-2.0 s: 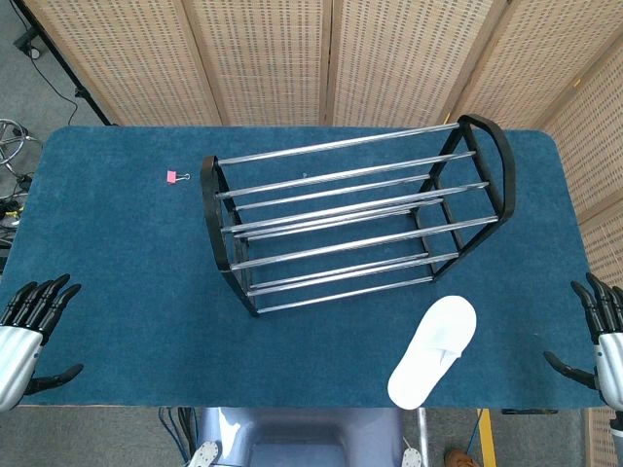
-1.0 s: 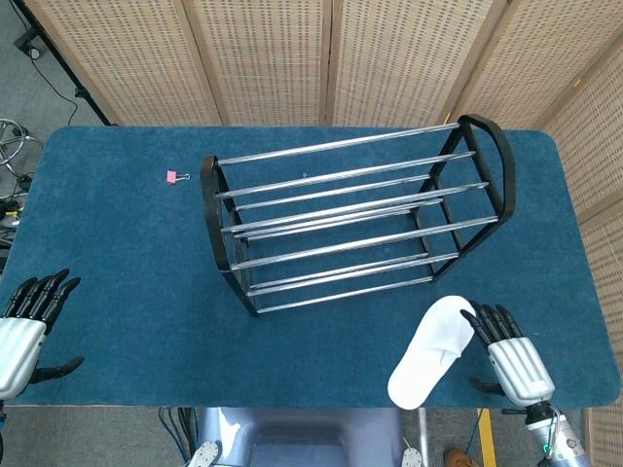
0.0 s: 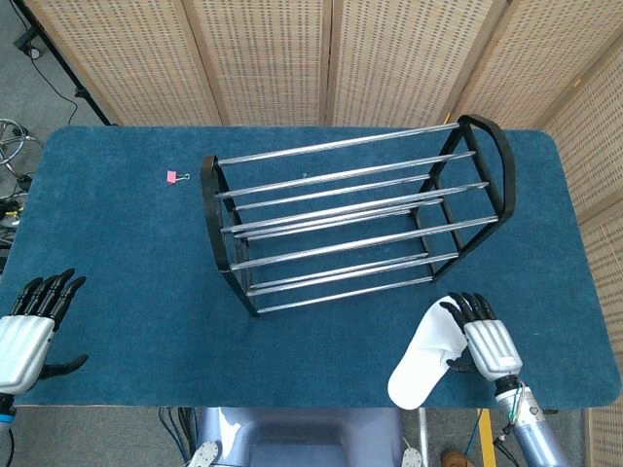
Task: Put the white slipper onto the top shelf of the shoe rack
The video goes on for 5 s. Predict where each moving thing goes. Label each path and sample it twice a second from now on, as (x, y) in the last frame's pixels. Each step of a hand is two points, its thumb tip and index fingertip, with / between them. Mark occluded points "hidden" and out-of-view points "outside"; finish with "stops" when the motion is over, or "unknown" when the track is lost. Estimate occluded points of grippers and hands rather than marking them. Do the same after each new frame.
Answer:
white slipper: (432, 351) (432, 351) (432, 351) (433, 352) (434, 354) (451, 362) (461, 368) (489, 361) (473, 347) (441, 328) (424, 313)
right robot hand: (447, 361)/(439, 303) (435, 361)/(429, 303) (435, 355)/(430, 299) (446, 354)/(441, 303) (452, 352)/(448, 315) (457, 340)/(450, 327) (456, 336)/(449, 329) (483, 330)/(474, 315) (469, 320)/(458, 301) (436, 302)/(425, 286) (419, 284)/(409, 271)

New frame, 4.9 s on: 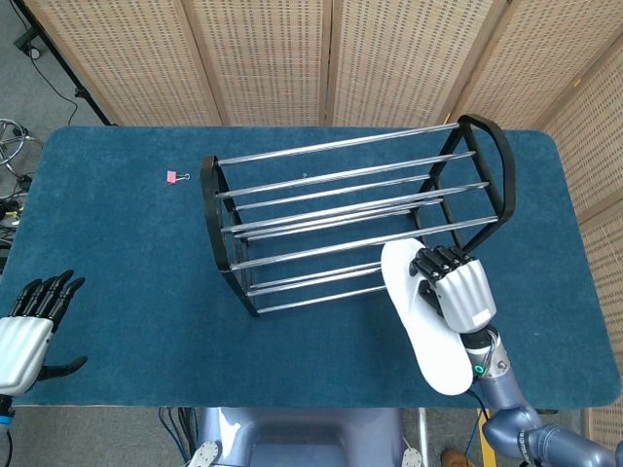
white slipper: (426, 315) (408, 297) (400, 280) (393, 263) (388, 249) (383, 240) (378, 229) stops
right robot hand: (422, 286)/(411, 273) (402, 268)/(394, 258) (395, 250)/(386, 237) (387, 234)/(379, 224) (383, 217)/(375, 206) (379, 211)/(369, 195) (378, 211)/(367, 181) (381, 213)/(368, 167) (390, 240)/(376, 185) (402, 272)/(382, 223) (438, 297)/(413, 256)

